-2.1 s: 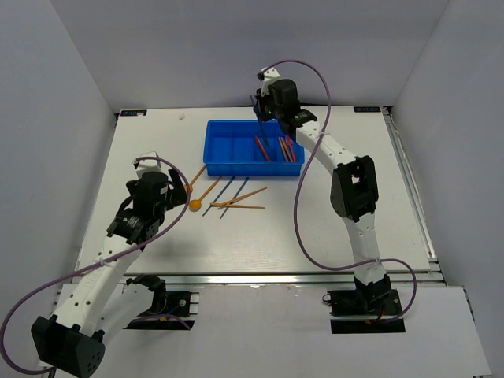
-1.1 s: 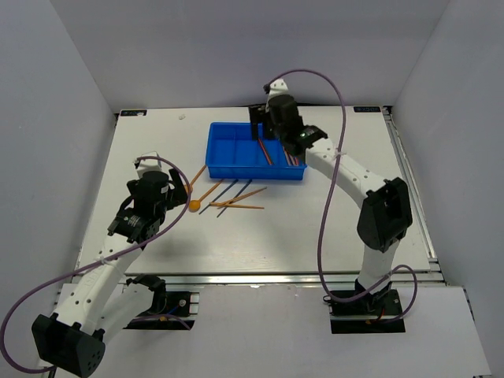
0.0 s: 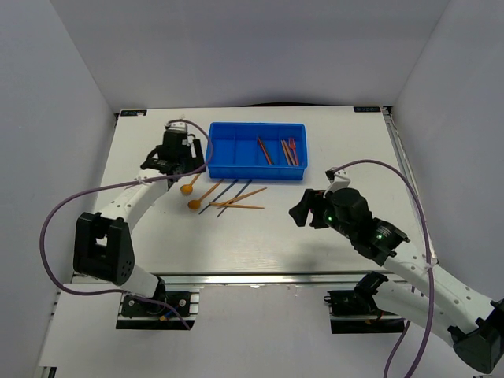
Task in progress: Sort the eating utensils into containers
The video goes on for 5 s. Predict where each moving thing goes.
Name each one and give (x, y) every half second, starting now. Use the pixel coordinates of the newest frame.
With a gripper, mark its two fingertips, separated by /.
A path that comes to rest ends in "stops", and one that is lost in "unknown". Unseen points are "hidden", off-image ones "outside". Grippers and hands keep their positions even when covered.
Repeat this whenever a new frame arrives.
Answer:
orange spoon: (192, 181) (192, 181) (192, 181) (191, 179) (187, 176) (186, 160) (200, 129) (215, 122) (225, 121) (240, 129) (246, 137)
robot's left gripper: (178, 169)/(202, 166) (177, 174)/(194, 170) (185, 178)/(198, 176) (185, 178)/(192, 178) (185, 178)/(185, 177) (170, 159)/(171, 159) (204, 132)/(205, 131) (215, 123)/(215, 123) (234, 125)/(235, 125) (243, 137)/(244, 137) (245, 137)/(245, 137)
robot's right gripper: (290, 210)/(310, 209) (289, 218)/(309, 215) (289, 223)/(308, 218) (290, 223)/(309, 218) (290, 222)/(309, 217) (291, 224)/(310, 219) (297, 217)/(316, 213) (305, 214)/(326, 211) (307, 214)/(328, 211) (309, 216)/(331, 214) (310, 217)/(332, 214)

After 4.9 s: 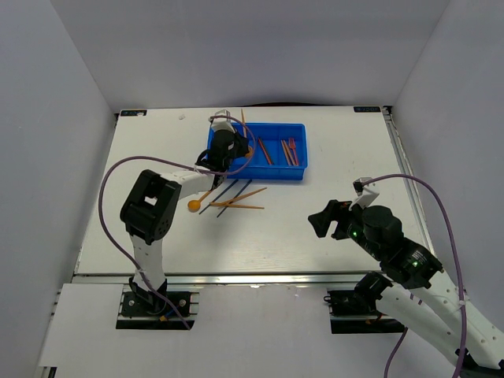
orange spoon: (247, 137) (246, 135) (240, 152) stops
orange spoon: (203, 197) (203, 197) (203, 197) (203, 197) (203, 197) (203, 197) (198, 199) (187, 201) (201, 173) (241, 136) (244, 133)
robot's left gripper: (245, 139)/(246, 139) (243, 139)/(247, 137) (232, 140)/(249, 137) (207, 158)/(222, 160) (204, 187)/(216, 189) (204, 191)/(211, 192) (201, 193)/(202, 194) (179, 203)/(180, 203) (204, 122)/(205, 121) (242, 133)/(243, 132) (244, 131)/(244, 131)

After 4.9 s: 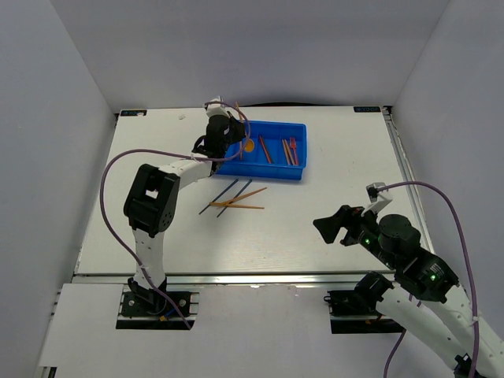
orange spoon: (245, 131) (241, 142) (241, 146) (248, 147) (245, 153) hidden (245, 153) (245, 153) (245, 153) (245, 153) hidden
robot's left gripper: (243, 125)/(243, 125) (242, 139)/(243, 139) (240, 143)/(241, 143) (245, 141)/(249, 140) (234, 146)/(255, 141) (226, 165)/(251, 169) (229, 194)/(239, 204) (235, 195)/(239, 200) (237, 197)/(238, 198) (237, 195)/(238, 195) (238, 180)/(238, 180)
robot's right gripper: (315, 220)/(336, 217) (313, 221)/(335, 218) (313, 221)/(335, 218) (314, 222)/(336, 218) (314, 221)/(335, 218) (301, 224)/(323, 220) (301, 230)/(322, 225) stops

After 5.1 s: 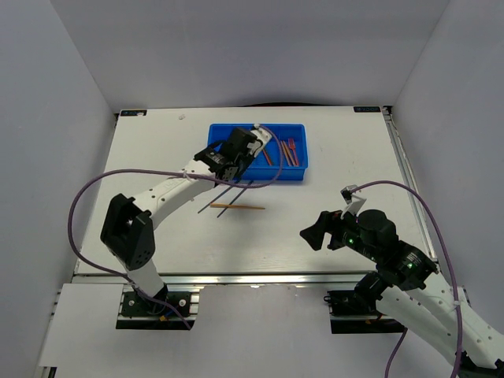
robot's left gripper: (234, 164)/(235, 165) (215, 129)/(215, 129) (220, 145)/(220, 145) (215, 137)/(224, 136) (225, 158)/(247, 165) (235, 200)/(245, 212) (241, 204)/(246, 212) (240, 205)/(245, 213) (235, 207)/(241, 214) (235, 208)/(240, 215) (241, 216)/(241, 216)

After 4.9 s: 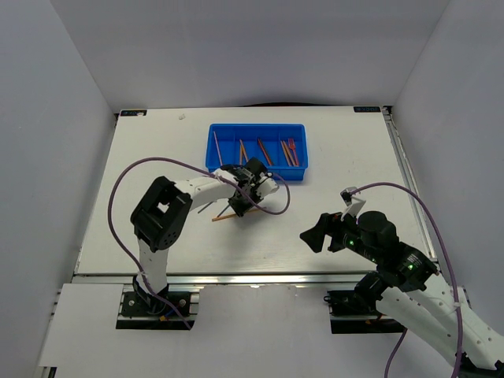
orange chopstick: (238, 214) (240, 219) (240, 197) (222, 132) (221, 142) (232, 147) stops
dark blue chopstick: (235, 198) (235, 198) (235, 198) (235, 198) (235, 198) (235, 198) (235, 198) (235, 198) (235, 198) (237, 202) (239, 217)
robot's left gripper: (239, 213)/(241, 216) (243, 218)/(243, 218) (245, 190)/(245, 190) (218, 116)/(218, 116) (216, 135)/(218, 135) (199, 123)/(223, 117) (233, 181)/(242, 184) (238, 192)/(248, 196) (239, 189)/(250, 193) (244, 191)/(246, 192) (249, 213)/(249, 213)

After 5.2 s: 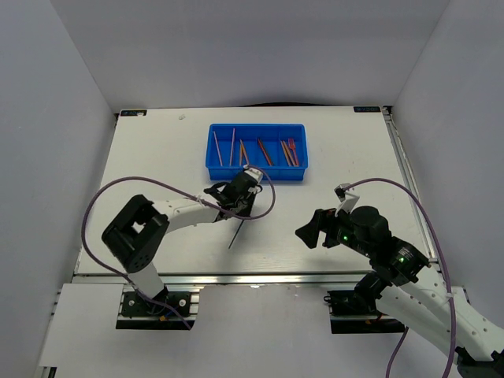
dark blue chopstick: (240, 224) (239, 206) hidden hidden hidden hidden hidden hidden hidden hidden hidden
dark blue chopstick: hidden hidden (219, 197) (219, 197) (219, 197) (219, 197) (219, 197) (219, 197) (219, 197) (219, 197) (228, 205)
robot's left gripper: (247, 211)/(247, 211) (239, 167)/(239, 167) (211, 117)/(211, 117) (213, 123)/(213, 123) (206, 128)/(221, 123) (198, 137)/(220, 138) (218, 174)/(233, 180) (225, 174)/(236, 179) (225, 185)/(236, 189) (229, 190)/(235, 192) (241, 200)/(242, 200)

